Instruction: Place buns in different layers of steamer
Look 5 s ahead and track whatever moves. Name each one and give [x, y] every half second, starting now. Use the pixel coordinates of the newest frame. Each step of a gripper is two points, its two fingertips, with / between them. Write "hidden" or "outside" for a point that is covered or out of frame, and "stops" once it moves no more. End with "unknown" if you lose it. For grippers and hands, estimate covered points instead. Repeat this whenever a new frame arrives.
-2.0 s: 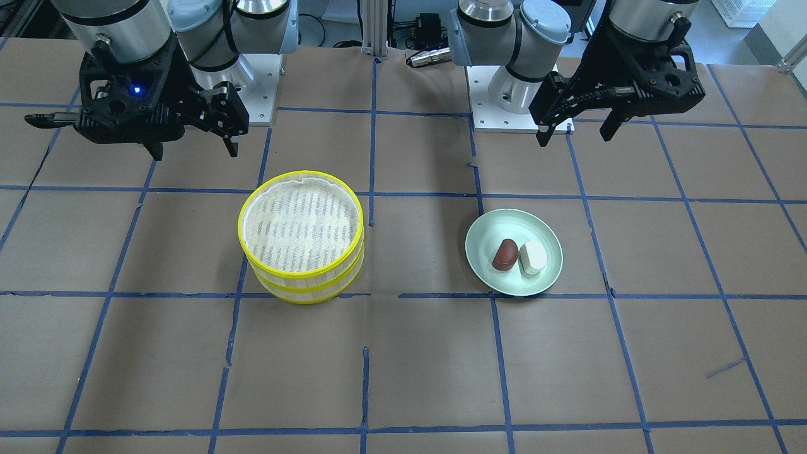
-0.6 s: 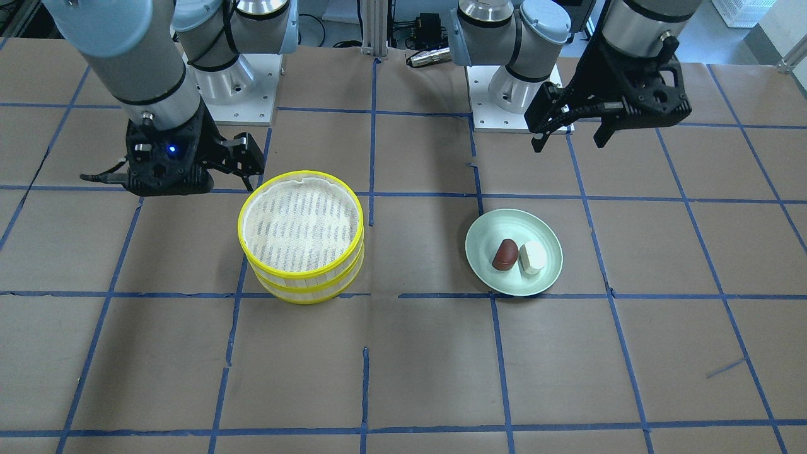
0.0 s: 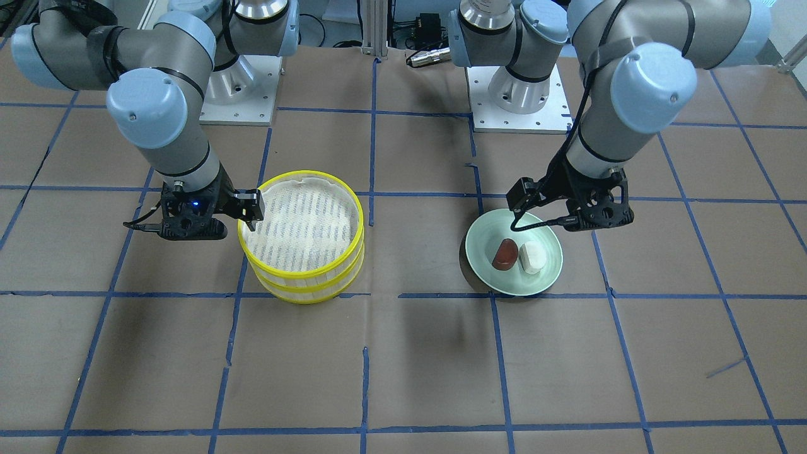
yellow-rimmed steamer layer: [301, 230] [301, 230] [300, 230] [268, 234] [225, 240] [189, 245] [176, 244] [164, 244] stops
white bun: [533, 257] [533, 257] [533, 257] [533, 257] [533, 257] [533, 257] hidden hidden hidden hidden [405, 237]
robot's left gripper: [567, 211]/[519, 215] [577, 242]/[530, 248] [575, 268]/[532, 275] [563, 274]/[523, 281] [558, 269]/[521, 275] [555, 266]/[521, 273] [545, 270]/[533, 272] [552, 267]/[549, 268] [568, 227]/[565, 228] [489, 220]/[486, 221] [406, 236]/[404, 237]
robot's right gripper: [253, 226]/[212, 227] [247, 228]/[225, 229] [241, 229]/[235, 229] [237, 229]/[233, 229] [169, 237]/[165, 237] [103, 236]/[99, 236] [95, 235]/[90, 235] stops

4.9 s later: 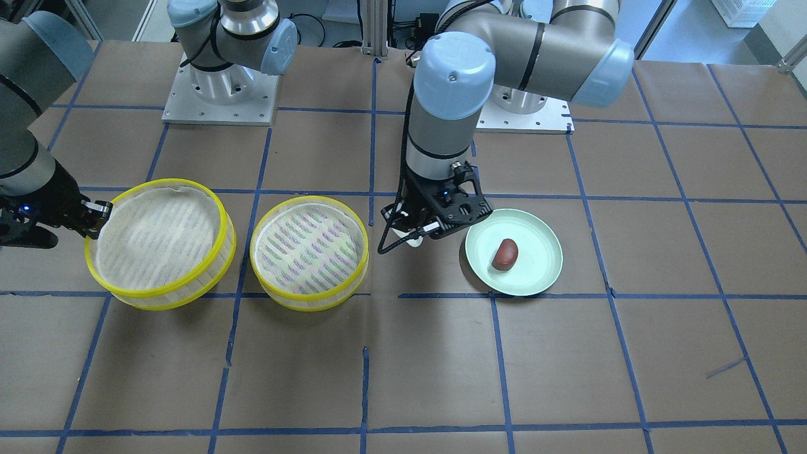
yellow-rimmed steamer layer: [160, 243] [160, 243] [161, 243] [194, 245] [226, 246] [257, 247] [285, 244] [305, 242] [307, 240] stops
white bun: [414, 236] [372, 243] hidden hidden hidden [330, 235] hidden hidden hidden hidden hidden
robot's left gripper: [419, 231]/[416, 232] [371, 239]/[368, 240] [342, 242]/[338, 243] [344, 239]/[313, 249] [456, 257]/[407, 264] [523, 245]/[480, 251] [532, 244]/[491, 251] [530, 250]/[489, 258] [526, 255]/[488, 263] [519, 262]/[491, 267] [506, 260]/[502, 261]
robot's right gripper: [96, 234]/[91, 234] [96, 234]/[91, 234] [96, 234]/[92, 234] [97, 234]/[92, 234] [122, 236]/[117, 235] [203, 241]/[198, 241] [243, 241]/[239, 241] [243, 242]/[239, 242] [242, 239]/[237, 240] stops

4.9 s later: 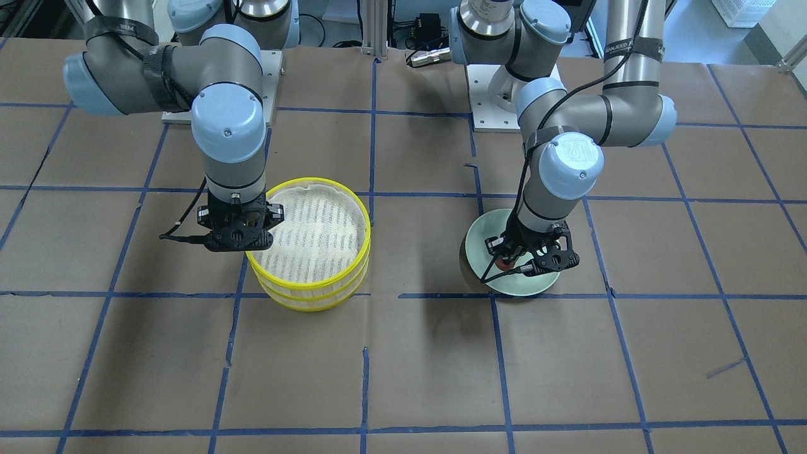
reddish-brown bun: [506, 255] [487, 230] [468, 220] [431, 218] [373, 223] [340, 239] [314, 257] stops
robot's left gripper: [508, 262]/[502, 264] [492, 232]/[488, 233] [470, 209]/[466, 210] [446, 210]/[442, 211] [365, 219]/[361, 220] [326, 224]/[317, 227] [341, 213]/[294, 224] [446, 236]/[390, 238] [576, 179]/[521, 179] [602, 137]/[550, 139] [606, 135]/[553, 135]
robot's right gripper: [247, 237]/[243, 237] [244, 235]/[240, 235] [254, 234]/[228, 235] [251, 211]/[193, 212] [214, 167]/[149, 166] stops

